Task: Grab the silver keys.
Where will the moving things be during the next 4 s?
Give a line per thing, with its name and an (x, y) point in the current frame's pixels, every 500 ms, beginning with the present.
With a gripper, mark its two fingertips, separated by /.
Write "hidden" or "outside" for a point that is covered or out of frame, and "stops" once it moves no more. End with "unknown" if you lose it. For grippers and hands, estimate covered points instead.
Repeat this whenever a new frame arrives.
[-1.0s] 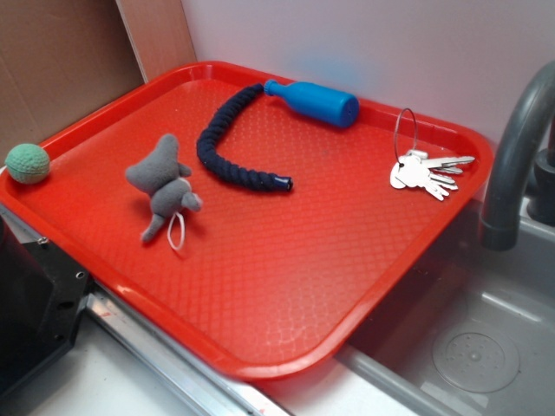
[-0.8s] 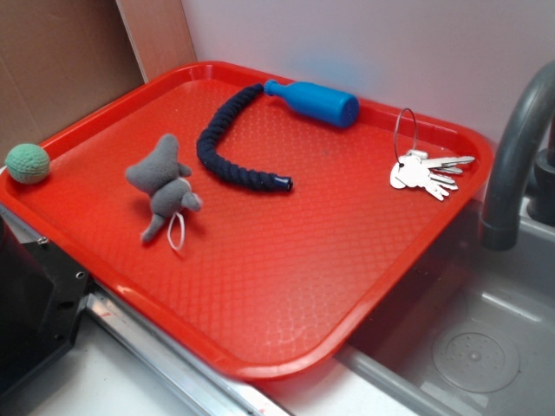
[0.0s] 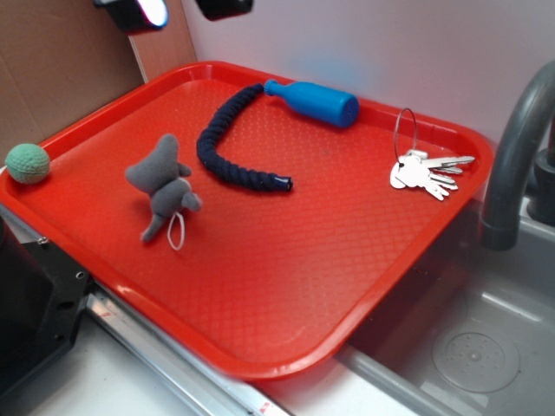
silver keys on a wire ring: (422, 169) (422, 169) (422, 169) (422, 169) (422, 169) (419, 170) (405, 172) (282, 95) (211, 3)
robot gripper: (146, 29)/(220, 16) (179, 47)/(254, 33) (256, 88)/(330, 87) (292, 109)/(361, 111) (328, 131)/(392, 136) (358, 147)/(413, 156) (361, 148)/(390, 154) (249, 60)/(270, 58) outside

